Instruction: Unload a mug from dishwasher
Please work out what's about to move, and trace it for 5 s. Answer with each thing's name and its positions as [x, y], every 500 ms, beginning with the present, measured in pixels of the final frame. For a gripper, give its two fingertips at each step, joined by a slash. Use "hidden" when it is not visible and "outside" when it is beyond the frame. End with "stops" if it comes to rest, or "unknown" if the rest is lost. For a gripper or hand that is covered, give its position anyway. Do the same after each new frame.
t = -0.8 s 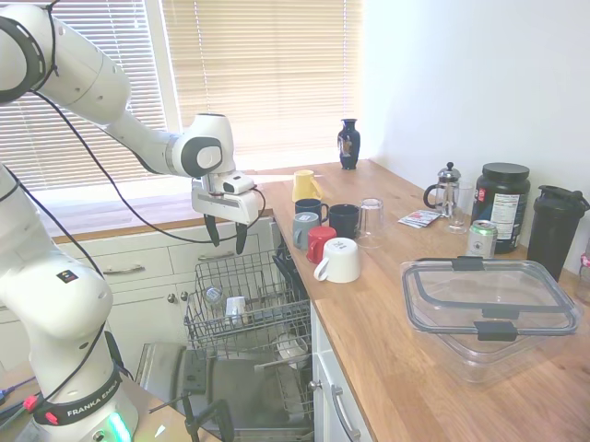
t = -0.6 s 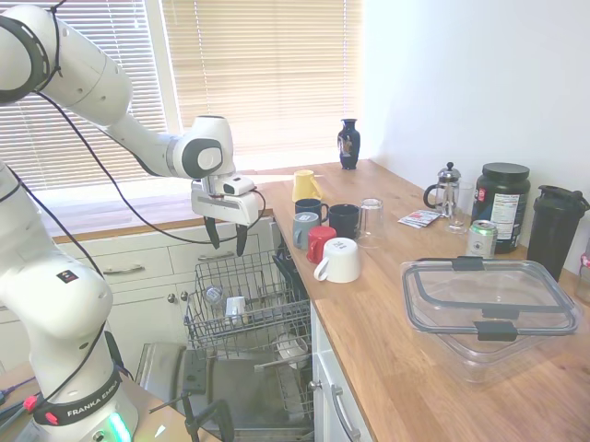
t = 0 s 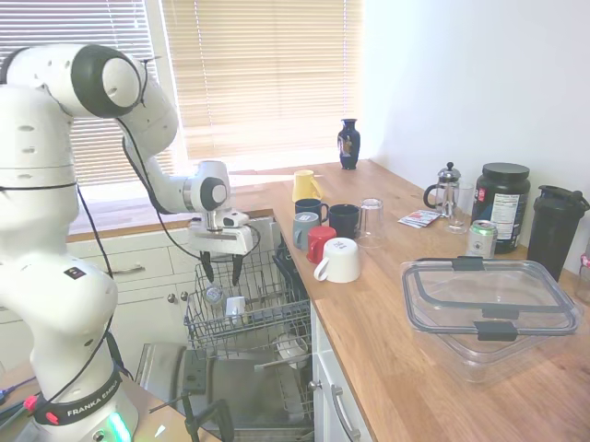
small white mug: [236, 310] [236, 310] [236, 310] [236, 310] [240, 306] [244, 305] [248, 306] [250, 301] [249, 289] [245, 271] [248, 243]
gripper: [236, 279]/[213, 276] [240, 297]/[217, 297] [247, 316]/[223, 316] [252, 322]/[228, 322] [253, 317]/[231, 317] [250, 314]/[237, 313] [246, 315]/[244, 315] [245, 312]/[244, 312] [243, 299]/[242, 299] [241, 282]/[239, 282] [240, 251]/[238, 252]

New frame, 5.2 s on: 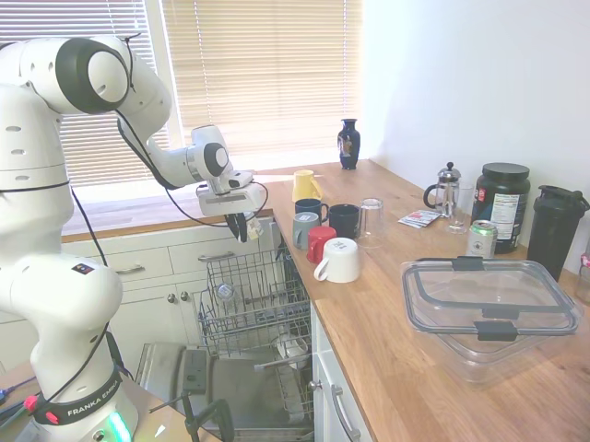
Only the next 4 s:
small white mug: [252, 227] [262, 206] [273, 198] [284, 202] [286, 207] stops
gripper: [244, 238]/[243, 238] [256, 217]/[255, 217] [267, 207]/[266, 207] [278, 212]/[277, 212] [281, 215]/[280, 215] [284, 218]/[282, 217] [291, 221]/[282, 221] [290, 200]/[271, 200] [272, 194]/[252, 194]

